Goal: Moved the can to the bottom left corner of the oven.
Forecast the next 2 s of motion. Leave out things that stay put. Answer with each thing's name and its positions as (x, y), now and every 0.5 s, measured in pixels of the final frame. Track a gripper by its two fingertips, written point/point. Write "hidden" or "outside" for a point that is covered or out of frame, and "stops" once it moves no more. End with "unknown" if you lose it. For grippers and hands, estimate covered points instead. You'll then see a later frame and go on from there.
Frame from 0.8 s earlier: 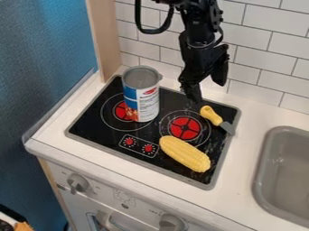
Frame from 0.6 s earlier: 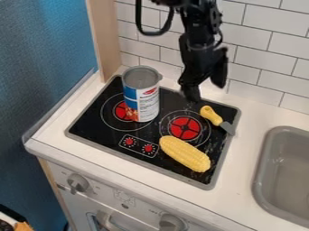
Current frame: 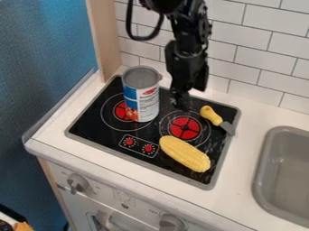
blue and white can: (141, 94) (139, 94) (124, 97) (109, 99) (95, 101)
black robot gripper: (183, 110)/(201, 91) (172, 104)/(183, 84) (154, 104)/(162, 84) (135, 104)/(141, 83) (117, 104)/(120, 83)

